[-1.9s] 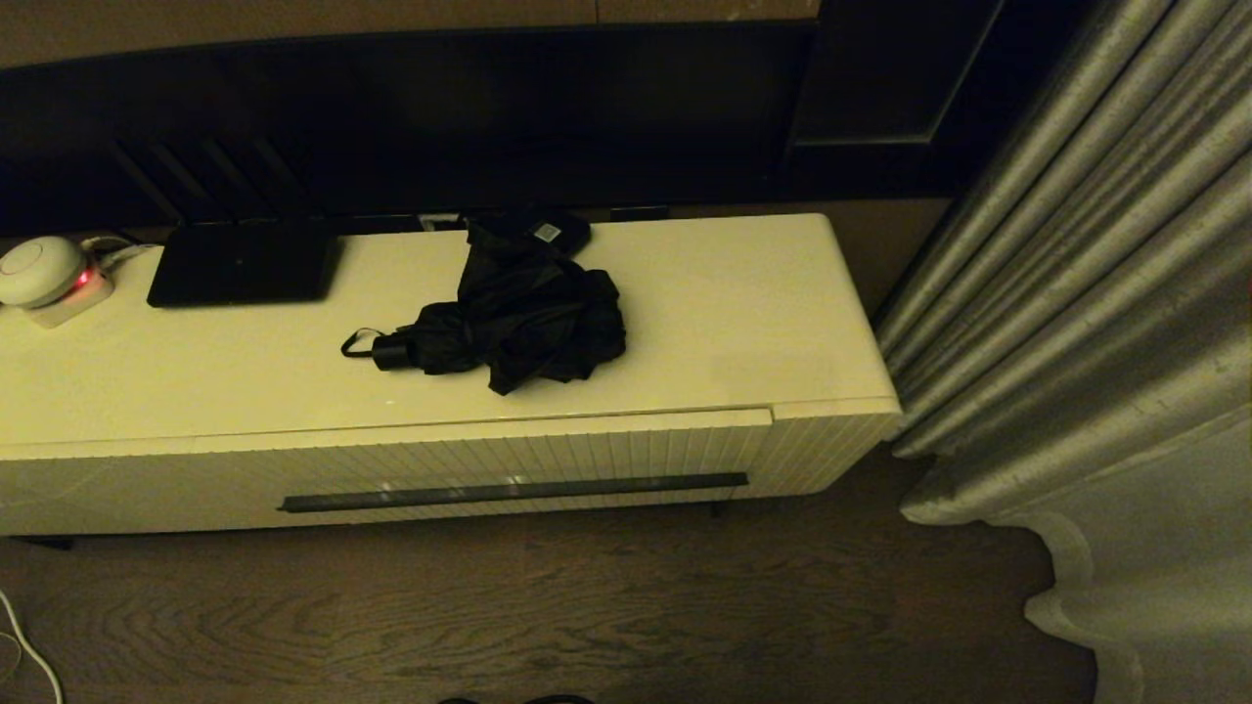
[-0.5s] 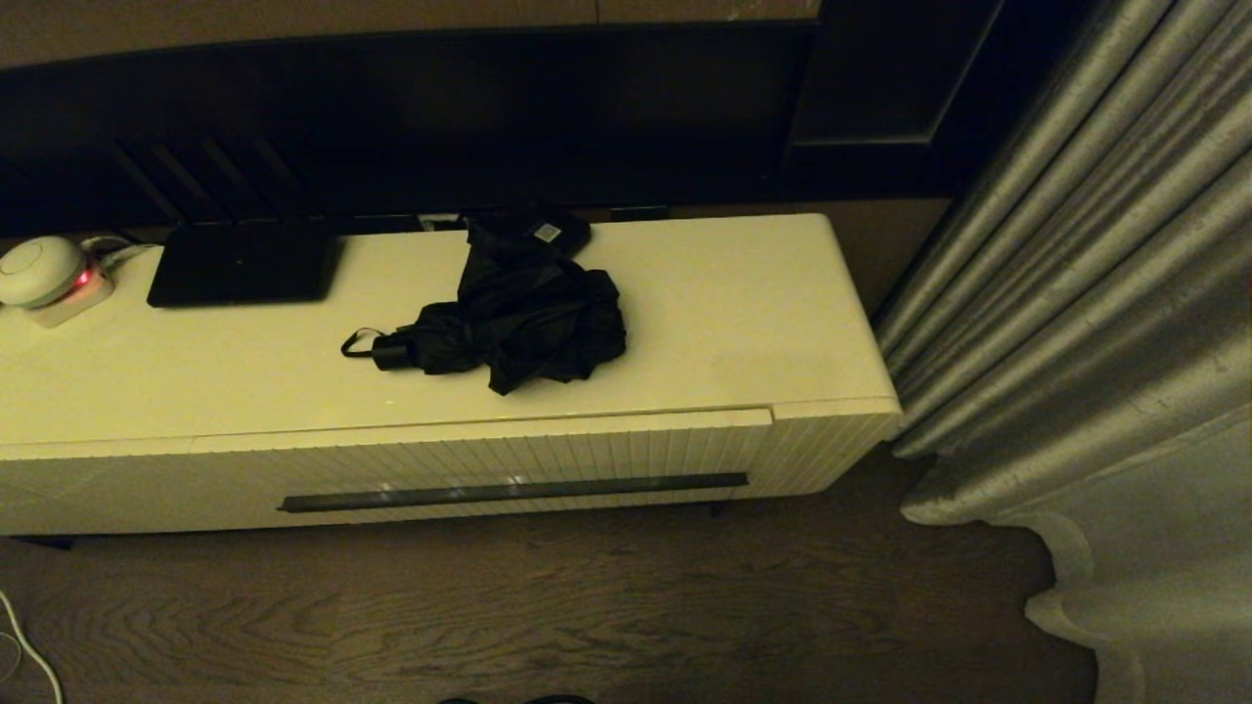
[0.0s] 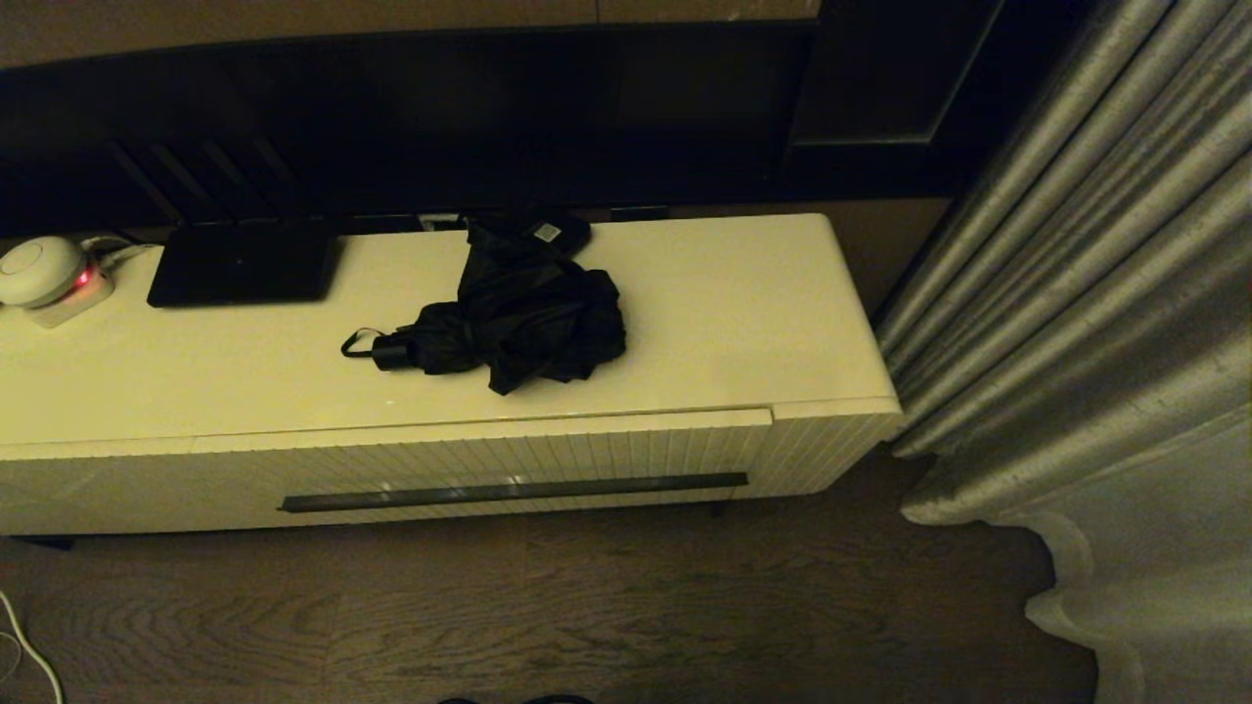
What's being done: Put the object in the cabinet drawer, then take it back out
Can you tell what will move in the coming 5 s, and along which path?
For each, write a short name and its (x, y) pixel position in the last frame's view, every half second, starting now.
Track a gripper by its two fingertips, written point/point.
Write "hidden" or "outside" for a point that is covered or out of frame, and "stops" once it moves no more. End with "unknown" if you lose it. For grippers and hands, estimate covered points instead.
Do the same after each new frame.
robot's left gripper: outside outside (40, 661)/(43, 663) (257, 662)/(257, 665) outside outside outside (443, 667)/outside (446, 642)/outside (452, 621)/outside (453, 618)/outside

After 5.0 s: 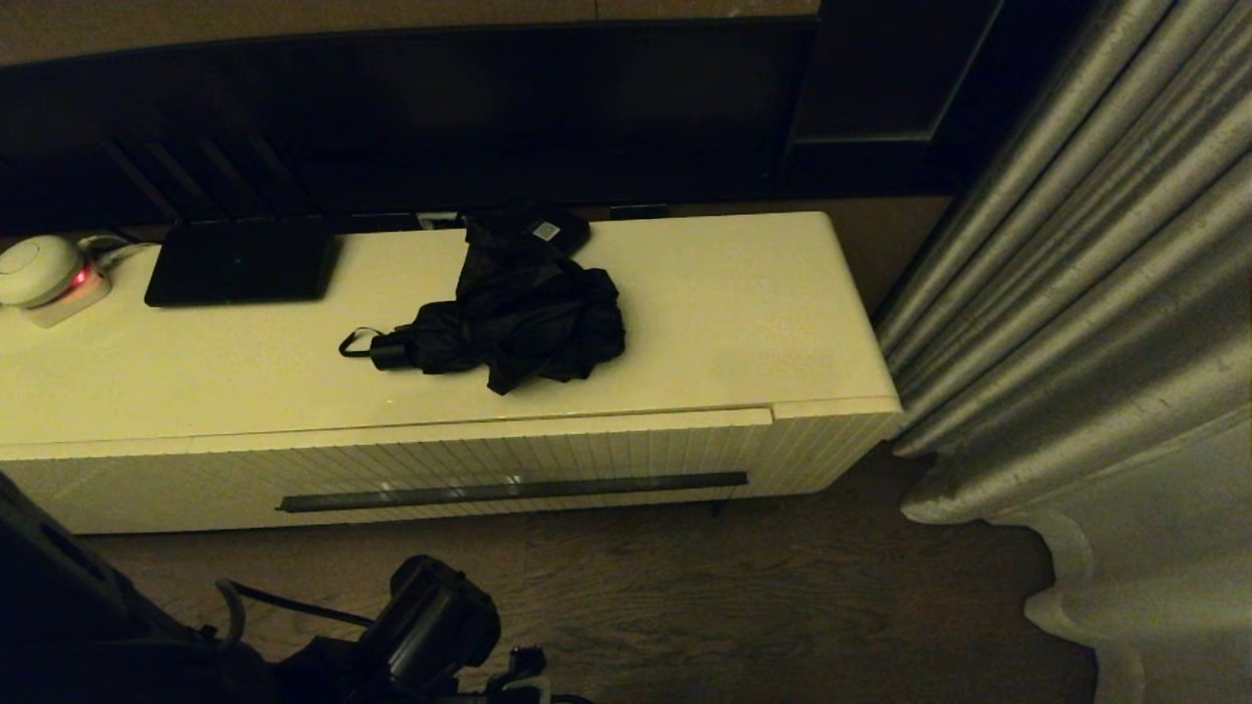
robot's left gripper: (453, 618)/outside (456, 604)/outside (462, 579)/(450, 691) (469, 574)/(461, 680) (476, 556)/(471, 660) (480, 549)/(478, 650) (489, 533)/(490, 630) (490, 528)/(493, 622) (493, 513)/(499, 603) (497, 503)/(505, 589) (501, 498)/(512, 582)

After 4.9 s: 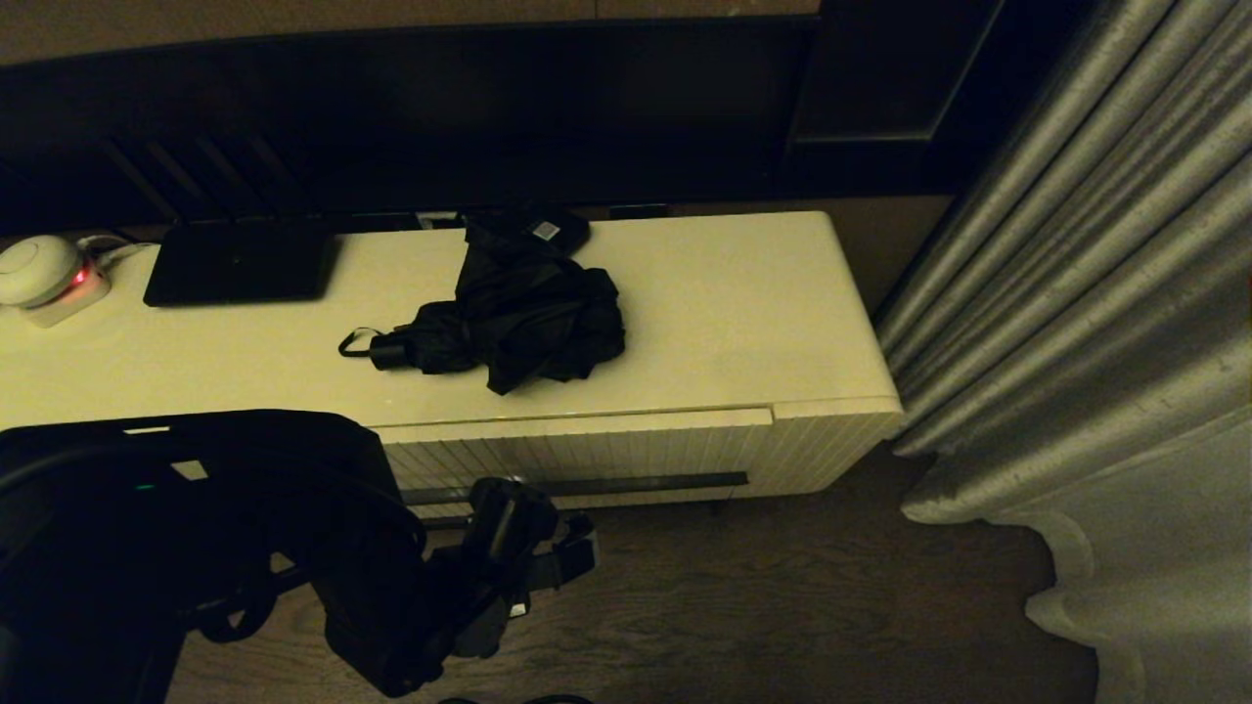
white drawer with ribbed front: (481, 454) (481, 454) (481, 454) (481, 454) (481, 455) (481, 463) (481, 473) stops
robot's left gripper: (500, 499)/(511, 582) (500, 486)/(514, 567) (501, 480)/(516, 559) (502, 486)/(516, 565) (500, 500)/(511, 581) (495, 521)/(503, 607) (490, 538)/(497, 627) (486, 559)/(490, 655) (484, 569)/(488, 668) (482, 531)/(496, 627) (453, 504)/(477, 612)

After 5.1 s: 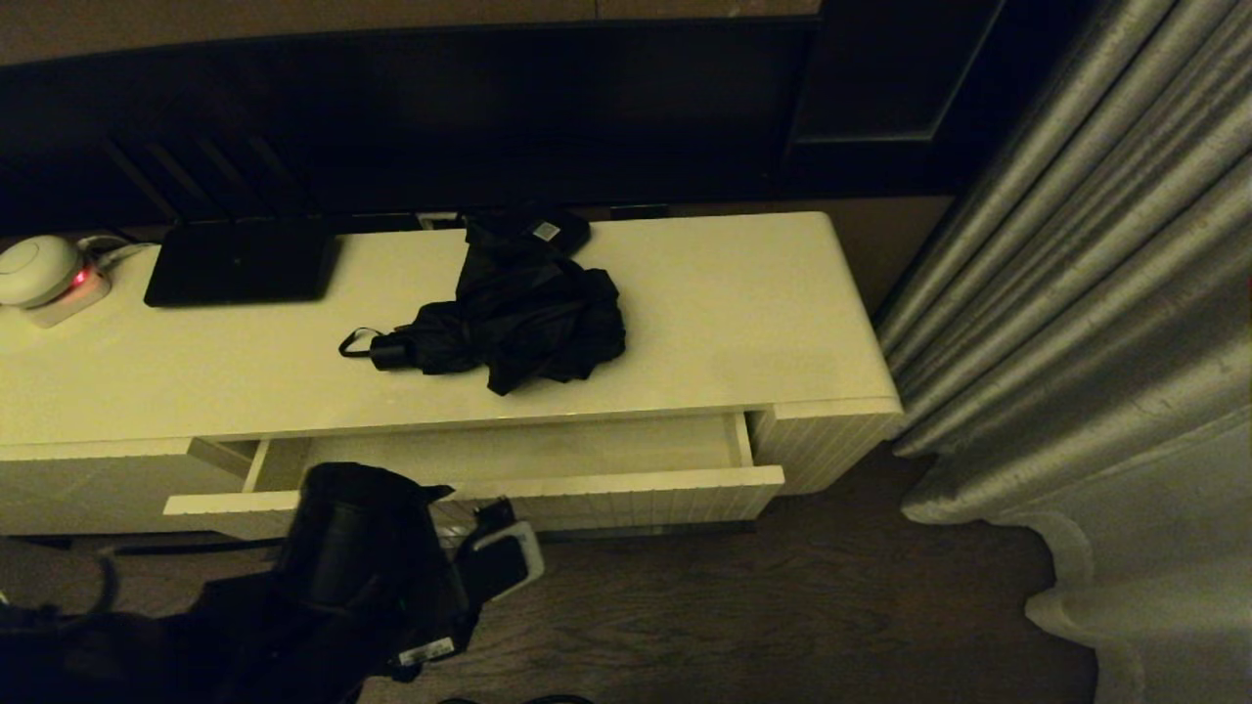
robot's left gripper: (442, 496)/(473, 605) (328, 476)/(430, 567) (346, 487)/(390, 501) (436, 517)/(438, 517) (464, 508)/(466, 508) (473, 484)/(475, 484) (482, 464)/(484, 464) (489, 452)/(491, 452) (501, 446)/(503, 446) (499, 466)/(501, 466) (504, 495)/(506, 495)

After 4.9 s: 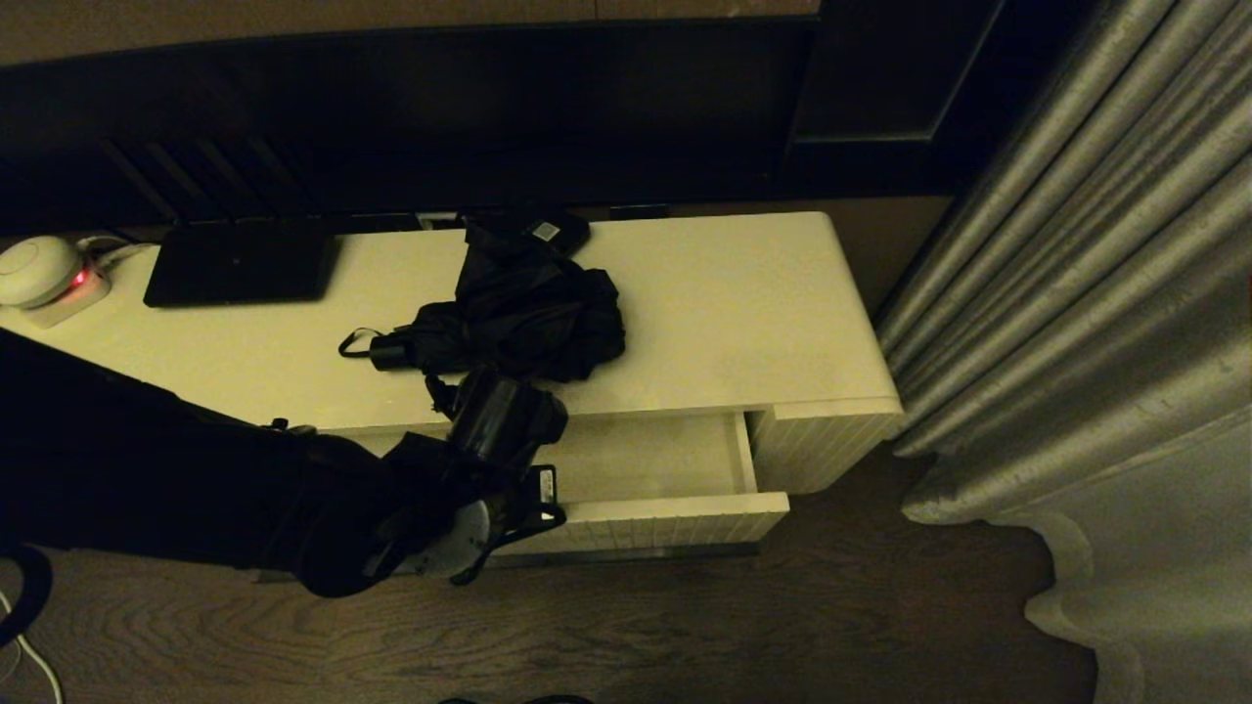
white drawer with ribbed front: (481, 491) (481, 502) (481, 510) (479, 523) (479, 533) (479, 548) (479, 565) stops
robot's left gripper: (505, 489)/(507, 489) (503, 519)/(505, 519) (497, 540)/(498, 540) (481, 575)/(483, 575) (489, 604)/(491, 604) (496, 628)/(499, 628) (490, 676)/(492, 676) (496, 649)/(498, 648) (455, 527)/(457, 526) (296, 454)/(298, 456) (319, 422)/(320, 424)

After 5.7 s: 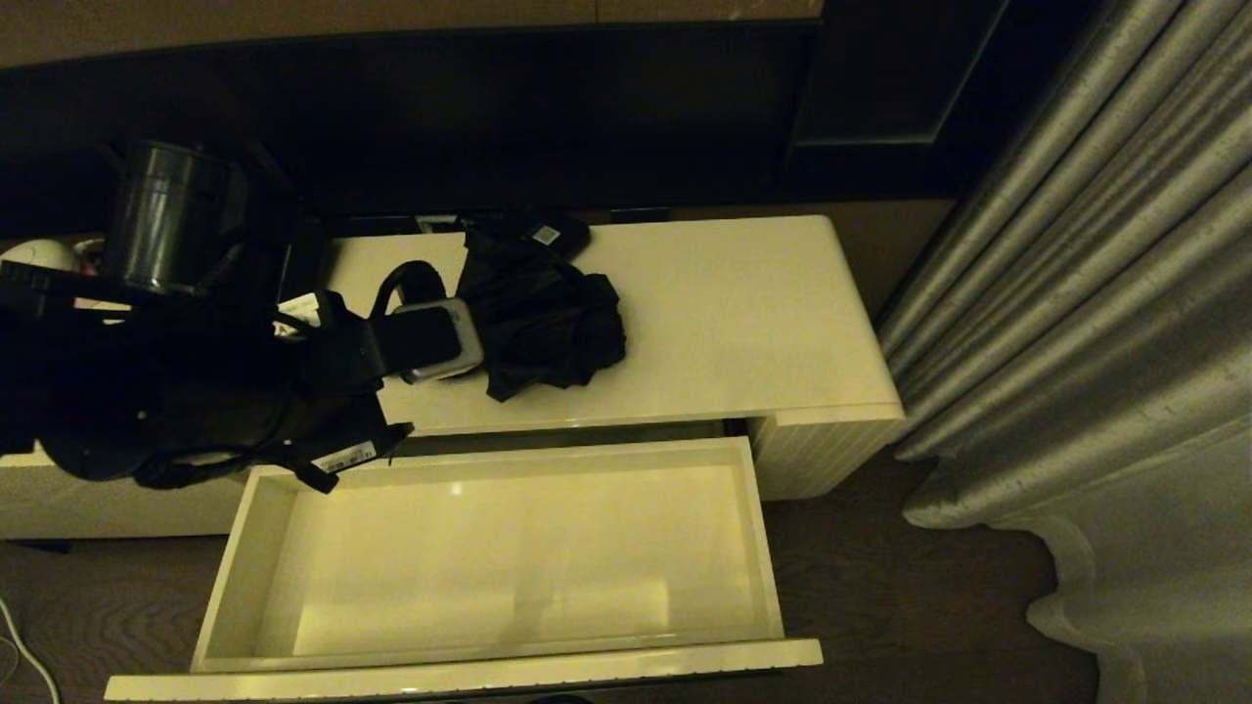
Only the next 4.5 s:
robot's left gripper: (372, 336)/(399, 423) (359, 326)/(392, 423) (371, 314)/(406, 412) (383, 314)/(421, 409) (396, 308)/(434, 399) (403, 304)/(442, 393) (406, 294)/(447, 382) (413, 288)/(455, 374) (424, 308)/(448, 359) (429, 322)/(442, 352)

